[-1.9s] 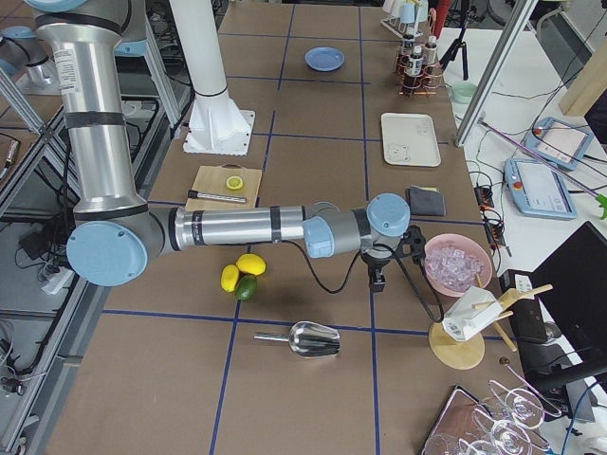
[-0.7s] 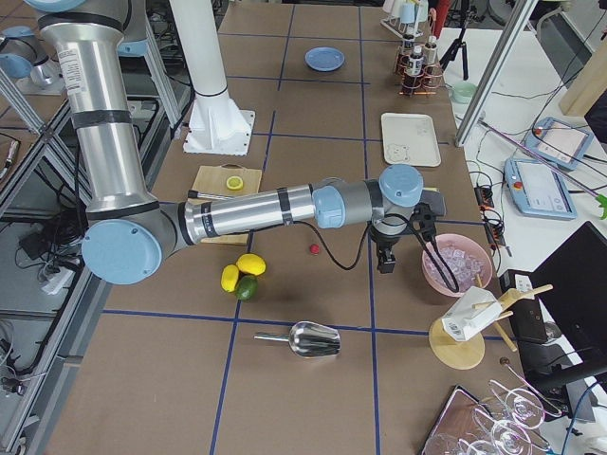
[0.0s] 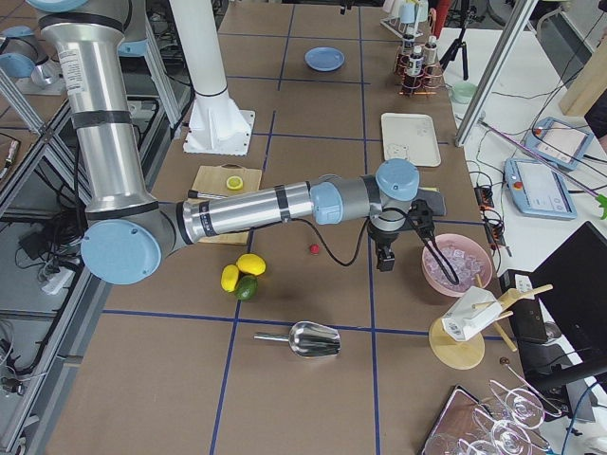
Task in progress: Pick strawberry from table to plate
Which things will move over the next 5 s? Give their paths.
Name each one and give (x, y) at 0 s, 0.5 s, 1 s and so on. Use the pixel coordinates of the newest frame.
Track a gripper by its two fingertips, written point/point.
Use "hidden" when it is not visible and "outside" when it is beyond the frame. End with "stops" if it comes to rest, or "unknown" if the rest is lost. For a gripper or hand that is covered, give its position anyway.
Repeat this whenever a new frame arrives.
blue plate: (324, 59) (324, 59) (324, 59) (324, 59) (324, 60) (324, 61) (330, 68) (326, 92) (321, 115) (317, 129) (316, 132)
robot's left gripper: (346, 12)/(340, 17) (338, 33)/(331, 37) (336, 43)/(328, 47) (333, 49)/(326, 53) (330, 53)/(325, 55) (330, 53)/(329, 54) (334, 57)/(334, 57) (324, 84)/(324, 84) (320, 108)/(320, 109) (317, 118)/(317, 119) (315, 122)/(315, 123)
robot's right gripper: (373, 237)/(380, 266) (367, 237)/(374, 267) (360, 237)/(366, 267) (359, 237)/(365, 267) (359, 236)/(365, 266) (357, 233)/(363, 262) (356, 225)/(362, 255) (355, 221)/(361, 250) (354, 218)/(360, 247) (353, 215)/(359, 244) (350, 214)/(356, 242)

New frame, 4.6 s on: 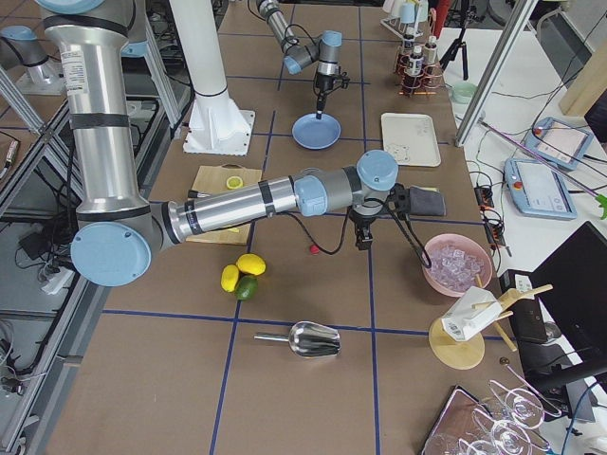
red strawberry: (314, 249) (314, 249) (314, 249) hidden hidden (313, 248) (315, 223) (318, 176) (320, 137) (316, 133) (314, 132)
robot's left gripper: (316, 119)/(316, 120) (316, 122)/(315, 123) (319, 119)/(317, 122) (321, 117)/(319, 121) (321, 116)/(319, 120) (323, 116)/(321, 120) (335, 100)/(333, 103) (346, 66)/(342, 69) (347, 31)/(339, 38) (347, 20)/(338, 28) (346, 19)/(337, 27)
robot's right gripper: (353, 215)/(359, 244) (349, 213)/(354, 241) (335, 217)/(338, 243) (321, 224)/(320, 247) (316, 236)/(315, 257) (315, 245)/(315, 256) (316, 228)/(315, 236) (327, 175)/(325, 182) (322, 130)/(320, 137) (317, 122)/(314, 128) (317, 133)/(314, 139)

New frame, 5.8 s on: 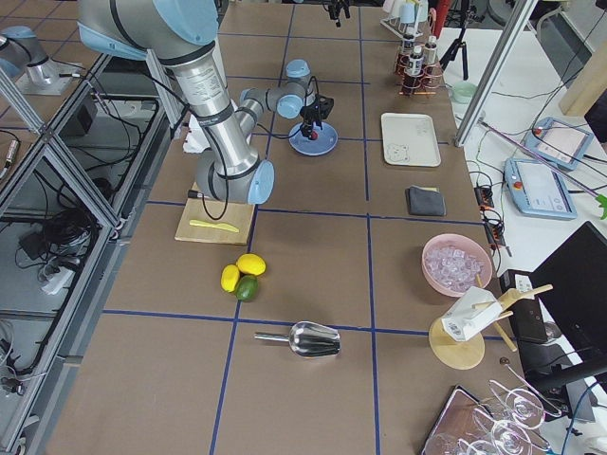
robot's left gripper: (346, 20)/(337, 28) (347, 20)/(338, 28) (347, 21)/(338, 29) (349, 12)/(340, 22) outside/(338, 8) outside/(334, 3) stops
robot's right gripper: (317, 127)/(311, 139) (320, 117)/(311, 135) (330, 148)/(325, 169) (339, 203)/(339, 228) (339, 245)/(344, 274) stops

